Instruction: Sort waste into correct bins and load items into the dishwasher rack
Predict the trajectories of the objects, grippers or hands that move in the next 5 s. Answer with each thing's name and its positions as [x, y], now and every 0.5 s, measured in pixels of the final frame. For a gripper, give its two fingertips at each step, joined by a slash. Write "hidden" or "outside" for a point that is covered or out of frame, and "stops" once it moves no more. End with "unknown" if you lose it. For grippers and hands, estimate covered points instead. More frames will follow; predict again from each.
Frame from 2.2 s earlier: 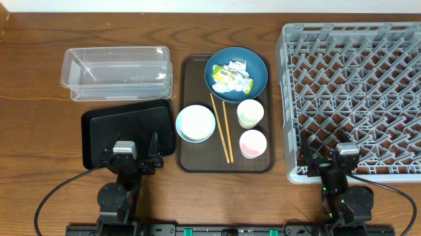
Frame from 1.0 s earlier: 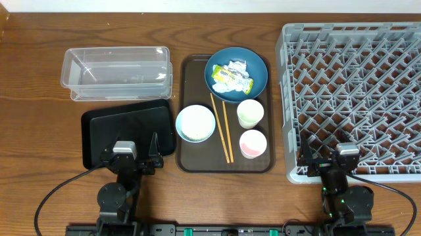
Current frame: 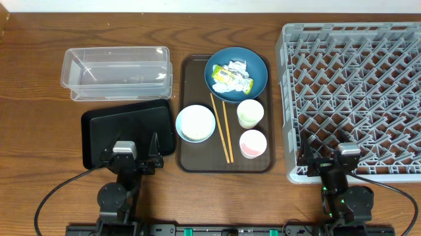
robot's left gripper: [121, 134]/[155, 135] [123, 141]/[156, 140] [122, 125]/[156, 122] [131, 146]/[164, 142] [144, 110]/[176, 109] [186, 67]/[216, 64] [222, 74]/[249, 70] [225, 86]/[251, 76] [229, 86]/[249, 78] [230, 84]/[244, 78] [229, 80]/[241, 75]
robot's right gripper: [303, 135]/[338, 133] [308, 132]/[342, 131] [309, 118]/[345, 120] [307, 120]/[343, 122] stops

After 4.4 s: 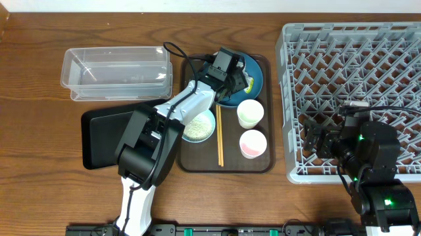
yellow snack wrapper: [234, 78] [235, 80] [236, 82] [226, 83] [185, 76] [144, 70] [142, 72] [145, 75] stops
crumpled white napkin: hidden hidden hidden [225, 79] [225, 79] [225, 79] [225, 79] [225, 79] [226, 79] [230, 80] [235, 80]
robot's left gripper: [231, 84]/[245, 78] [229, 80]/[242, 74] [235, 77]/[235, 77] [232, 73]/[233, 73] [180, 52]/[181, 52] [133, 54]/[134, 54] [125, 63]/[134, 53] [181, 49]/[196, 48] [212, 64]/[231, 71] [216, 76]/[230, 81] [224, 81]/[224, 81]

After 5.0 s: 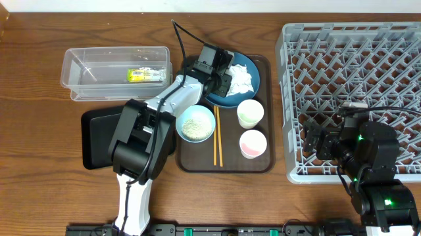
crumpled white napkin: [235, 80] [197, 68] [160, 56] [141, 64] [140, 68] stops
light blue bowl: [195, 123] [195, 123] [195, 123] [195, 123] [195, 123] [196, 123] [196, 124] [197, 124] [185, 114] [158, 115] [145, 120]
white rice: [197, 123] [197, 123] [197, 123] [197, 123] [197, 123] [197, 123] [198, 124] [199, 125] [186, 115] [156, 116] [139, 130]
robot's left gripper: [224, 81]/[224, 81] [202, 54]/[203, 54] [142, 53]/[143, 53] [118, 62]/[131, 60] [132, 69]/[159, 67] [187, 103]/[213, 104] [211, 125]/[226, 127] [217, 129]/[218, 129] [211, 116]/[212, 116] [173, 104]/[174, 104] [148, 111]/[149, 111]

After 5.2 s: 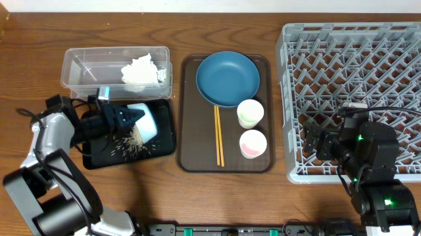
light blue bowl: [142, 122] [143, 119] [143, 122] [141, 115] [139, 113] [170, 118] [196, 123] [203, 126] stops
robot's left gripper: [143, 113]/[143, 113] [138, 108]/[138, 107] [138, 110]/[138, 109] [135, 103]/[135, 103] [134, 102]/[134, 102] [172, 106]/[172, 106] [215, 126]/[216, 126] [212, 126]/[220, 129] [219, 114]/[233, 119] [238, 135]/[250, 142] [242, 147]/[242, 148]

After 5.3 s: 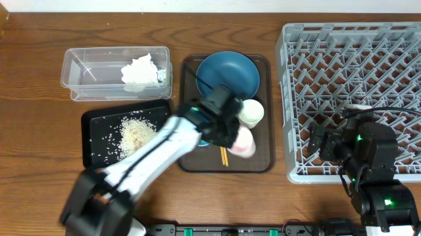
pale pink cup: [241, 142] [229, 101] [234, 96] [237, 100] [241, 102] [242, 103] [245, 106] [286, 91] [370, 85] hidden [420, 139]
robot's left gripper: [232, 136]/[232, 136] [215, 91]/[216, 91] [226, 100]/[226, 99] [232, 104]/[232, 103] [234, 106]/[234, 105] [234, 106]/[234, 105] [221, 103]/[227, 101] [182, 107]/[192, 106] [173, 105]/[184, 103] stops
robot's right gripper: [312, 124]/[349, 128] [275, 132]/[302, 120] [253, 127]/[265, 106] [239, 125]/[246, 98] [239, 119]/[244, 99] [239, 118]/[244, 100] [242, 118]/[250, 106] [282, 103]/[298, 98] [362, 97]/[385, 102] [419, 118]/outside outside

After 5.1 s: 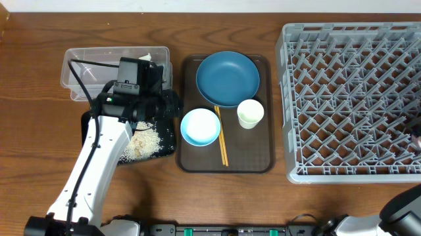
pale green cup: [250, 114] [250, 114] [250, 114] [250, 114] [249, 114] [243, 101] [237, 88] [241, 90] stops
robot's left gripper: [173, 105]/[183, 103] [173, 105]/[183, 103] [173, 101]/[187, 99] [219, 87]/[233, 90] [239, 113]/[246, 115] [234, 119]/[234, 119] [222, 85]/[222, 85] [230, 89]/[230, 89] [231, 93]/[232, 93] stops
robot's right gripper: outside [409, 110]/outside [392, 81]/[417, 101] [340, 81]/[368, 94] [340, 84]/[369, 96] [342, 93]/[371, 107] [315, 94]/[339, 97] [256, 113]/[269, 97] [246, 115]/[249, 93] [246, 111]/[248, 93] [246, 107]/[249, 92]

